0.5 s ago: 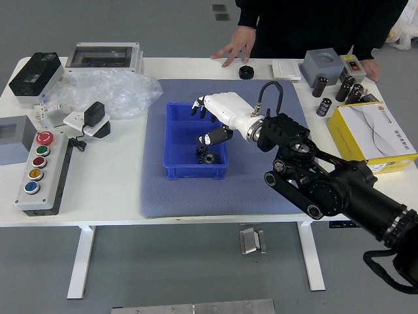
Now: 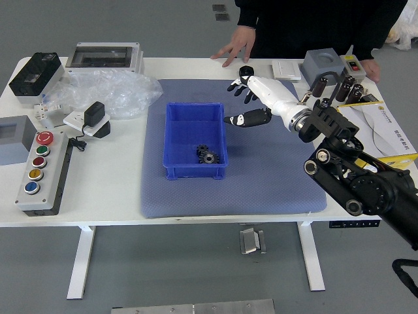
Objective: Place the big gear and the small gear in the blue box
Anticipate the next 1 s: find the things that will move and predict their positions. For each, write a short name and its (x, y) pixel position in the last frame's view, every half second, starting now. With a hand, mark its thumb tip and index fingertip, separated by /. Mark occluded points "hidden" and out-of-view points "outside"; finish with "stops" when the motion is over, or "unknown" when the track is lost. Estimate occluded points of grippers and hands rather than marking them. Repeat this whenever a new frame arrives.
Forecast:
white and black robot hand: (224, 120)/(228, 90) (273, 107)/(283, 82) (311, 99)/(316, 76)
human hand on the left: (246, 62)/(223, 66) (234, 43)/(216, 52) (154, 7)/(148, 5)
human hand on the right: (361, 71)/(374, 80) (361, 71)/(374, 80) (348, 61)/(366, 67)

